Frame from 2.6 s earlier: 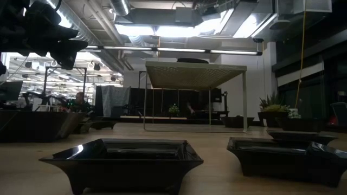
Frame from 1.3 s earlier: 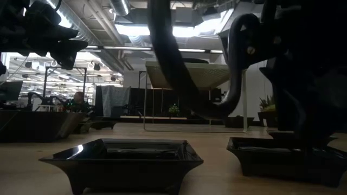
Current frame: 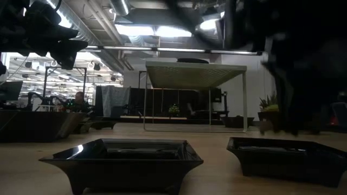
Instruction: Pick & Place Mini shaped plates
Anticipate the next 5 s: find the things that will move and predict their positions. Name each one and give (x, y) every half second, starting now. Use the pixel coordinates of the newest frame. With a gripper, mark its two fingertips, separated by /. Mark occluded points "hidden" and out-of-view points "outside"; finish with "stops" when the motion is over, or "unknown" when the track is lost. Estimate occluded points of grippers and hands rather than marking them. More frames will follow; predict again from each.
small black flared plate: (293, 126) (263, 64) (230, 6) (169, 2) (175, 26) (182, 50) (185, 60) hidden hidden hidden hidden
robot's right gripper: (286, 130)/(285, 129) (265, 59)/(265, 59) outside outside (158, 22)/(158, 21) (178, 48)/(178, 48) (180, 63)/(180, 63) (187, 69)/(187, 69) (186, 71)/(187, 70) (187, 63)/(189, 62) (186, 53)/(189, 52)

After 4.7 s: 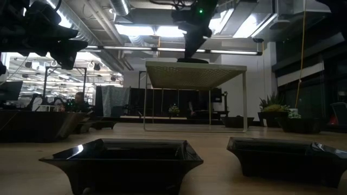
robot's right gripper: (187, 58)/(190, 57) (184, 50)/(186, 49) (182, 41)/(183, 41) (195, 8)/(195, 14) outside/(253, 4) outside outside outside outside outside outside

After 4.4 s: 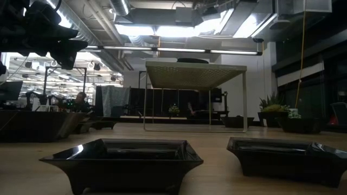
small black square plate: hidden hidden hidden hidden hidden (269, 17) (196, 14) (164, 25) (166, 37) (169, 50) (169, 56)
robot's right gripper: outside outside outside outside outside outside outside (163, 27)/(163, 27) (164, 42)/(164, 42) (167, 50)/(167, 49) (174, 56)/(174, 56)

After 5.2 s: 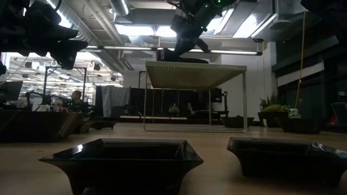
robot's right gripper: (174, 56)/(174, 56) (176, 65)/(175, 64) (177, 66)/(175, 64) (176, 54)/(175, 53) (180, 38)/(179, 39) (184, 9)/(180, 17) outside/(257, 5) outside outside outside outside

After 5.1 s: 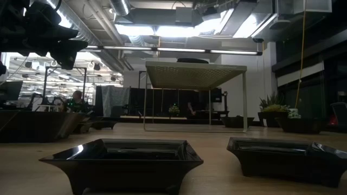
small black oval plate: hidden hidden hidden hidden (301, 39) (240, 25) (191, 20) (189, 42) (187, 45) (186, 49) (189, 49)
robot's right gripper: outside outside outside outside (314, 15)/(313, 15) outside (182, 12)/(182, 12) (184, 36)/(184, 36) (195, 43)/(194, 43) (195, 48)/(195, 48) (211, 49)/(211, 49)

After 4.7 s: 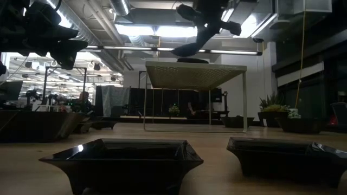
small black oval plate: (186, 50) (191, 49) (196, 48) (197, 56) hidden hidden hidden hidden hidden hidden hidden
robot's right gripper: (197, 49)/(197, 49) (215, 45)/(215, 45) (210, 45)/(209, 45) (212, 47)/(207, 46) (212, 47)/(203, 45) (229, 36)/(222, 38) (264, 47)/(265, 50) (282, 73)/(287, 75) (294, 89)/(299, 92) (295, 94)/(299, 96) (297, 108)/(301, 108)

